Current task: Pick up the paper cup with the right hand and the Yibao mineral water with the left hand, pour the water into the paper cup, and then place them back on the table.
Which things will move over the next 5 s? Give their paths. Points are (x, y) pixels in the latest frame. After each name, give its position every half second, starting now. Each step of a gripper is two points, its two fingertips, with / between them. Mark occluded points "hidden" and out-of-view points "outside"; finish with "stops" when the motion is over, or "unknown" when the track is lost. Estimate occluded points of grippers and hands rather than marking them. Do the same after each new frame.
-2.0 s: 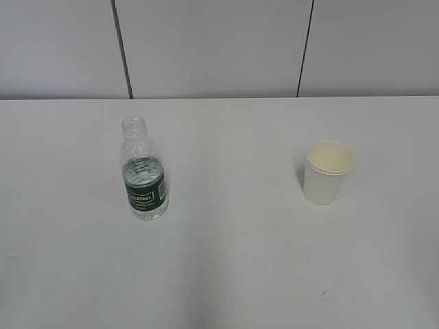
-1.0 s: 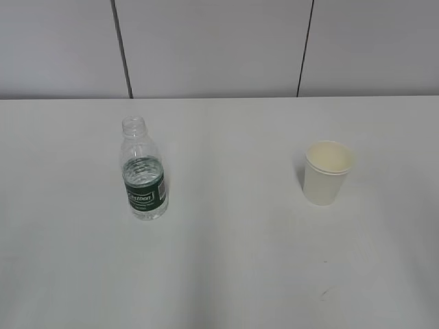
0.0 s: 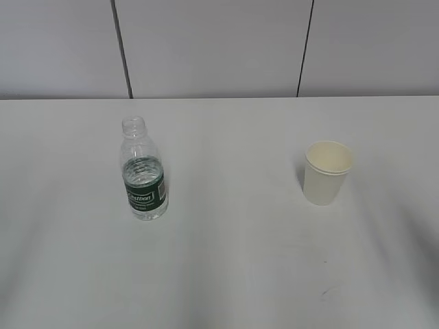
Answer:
robot's left gripper: outside outside outside (2, 145)/(41, 154) (59, 159)/(93, 171) (80, 181)/(111, 195) (81, 181)/(112, 195) (84, 182)/(115, 197) stops
robot's right gripper: outside (401, 154)/outside (381, 166)/(417, 161) (352, 200)/(384, 192) (351, 201)/(383, 193) (342, 209)/(374, 203) (323, 209)/(358, 203) (312, 193)/(345, 187) (309, 180)/(341, 174) stops

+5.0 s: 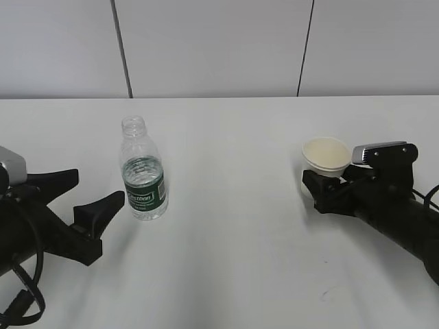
white paper cup: (323, 169) (324, 166) (323, 166) (321, 166) (321, 166) (320, 166) (318, 167) (318, 167) (318, 167) (318, 167) (303, 171)
robot's left gripper: (85, 182)/(116, 198) (85, 182)/(116, 198) (85, 182)/(116, 198) (86, 183)/(116, 198) (91, 185)/(119, 201) (87, 179)/(123, 200) (95, 161)/(133, 180) (120, 195)/(153, 213) (137, 177)/(167, 192) (145, 180)/(164, 190) (146, 181)/(163, 189)
robot's right gripper: (307, 177)/(340, 171) (306, 175)/(339, 170) (302, 176)/(334, 170) (304, 176)/(332, 170) (304, 176)/(331, 170) (304, 176)/(331, 170) (302, 177)/(329, 171) (301, 177)/(328, 171) (301, 177)/(328, 171) (301, 177)/(328, 171) (288, 181)/(312, 172)

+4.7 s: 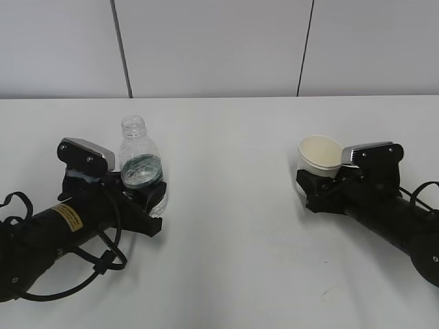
clear water bottle with green label: (143, 171) (142, 166) (142, 163) (143, 163) (143, 155) (138, 152) (134, 149) (129, 142) (122, 134) (115, 130) (111, 129)
white paper cup: (318, 167) (295, 173) (281, 178) (273, 182) (261, 189) (241, 193) (222, 190) (212, 187) (208, 180) (199, 172) (190, 170)
robot's left gripper: (146, 180)/(163, 189) (146, 179)/(163, 188) (146, 172)/(163, 181) (147, 173)/(164, 181) (148, 163)/(164, 174) (140, 161)/(156, 174) (131, 159)/(146, 175) (123, 151)/(135, 169) (107, 138)/(117, 158) (100, 129)/(109, 150) (92, 131)/(99, 152)
robot's right gripper: (301, 177)/(328, 171) (277, 188)/(300, 176) (265, 192)/(286, 178) (261, 197)/(278, 182) (252, 206)/(266, 190) (235, 208)/(247, 191) (212, 205)/(222, 187) (206, 200)/(214, 184) (207, 197)/(214, 181) (202, 184)/(208, 168) (187, 187)/(193, 170)

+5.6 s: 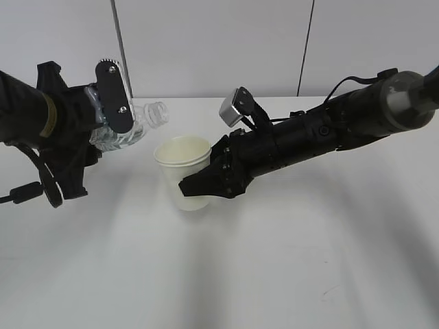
clear water bottle with green label: (106, 127) (104, 125) (99, 124) (98, 121) (98, 118) (96, 116) stops
robot's left gripper: (92, 126)/(97, 150) (90, 122)/(94, 146) (85, 120)/(88, 144) (85, 114)/(86, 138) (90, 110)/(90, 135) (86, 108)/(85, 133) (83, 103)/(81, 128) (82, 101)/(79, 126) (83, 98)/(80, 123) (85, 102)/(81, 126) (85, 102)/(81, 126)

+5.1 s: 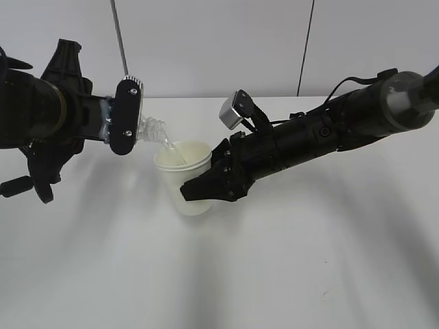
clear water bottle with green label: (95, 116) (95, 115) (94, 115) (95, 114) (100, 114) (97, 107) (97, 93) (98, 88) (100, 91) (104, 98) (107, 106)
white paper cup: (187, 177) (187, 175) (186, 173) (185, 168) (190, 157) (201, 136) (224, 119) (245, 109) (258, 103) (264, 100) (265, 98)
robot's left gripper: (84, 101)/(81, 126) (83, 101)/(82, 126) (81, 102)/(84, 127) (76, 110)/(88, 132) (88, 119)/(106, 137) (87, 115)/(107, 128) (89, 104)/(109, 114) (95, 101)/(113, 110) (103, 112)/(118, 118) (113, 110)/(127, 115) (117, 121)/(131, 126)
robot's right gripper: (187, 191)/(194, 174) (187, 191)/(194, 174) (186, 189)/(193, 172) (183, 181)/(191, 165) (187, 169)/(198, 156) (195, 147)/(210, 135) (218, 127)/(236, 118) (236, 118)/(255, 112) (251, 110)/(271, 105) (255, 105)/(276, 100) (262, 98)/(283, 95)

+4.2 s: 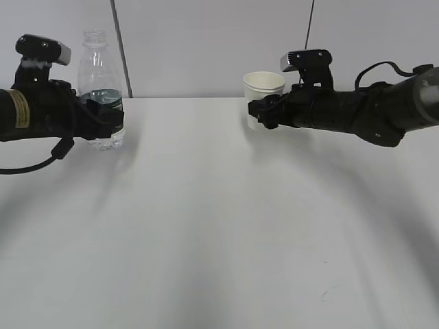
clear water bottle with green label: (102, 94) (105, 102) (109, 110) (113, 118) (113, 118) stops
white paper cup: (263, 101) (265, 99) (266, 98) (267, 96) (264, 111) (260, 123) (258, 124) (255, 126) stops
robot's left gripper: (106, 110)/(121, 116) (115, 114)/(130, 119) (121, 130)/(135, 136) (120, 128)/(134, 133) (120, 128)/(134, 133) (120, 128)/(134, 133) (117, 124)/(132, 130) (117, 125)/(131, 131) (116, 130)/(130, 135) stops
robot's right gripper: (253, 109)/(273, 104) (259, 102)/(280, 98) (261, 96)/(281, 94) (255, 103)/(275, 102) (253, 118)/(272, 115) (249, 133)/(267, 129) (247, 135)/(265, 130) (245, 135)/(262, 130) (245, 135)/(262, 130) (244, 136)/(262, 130) (241, 139)/(263, 132)

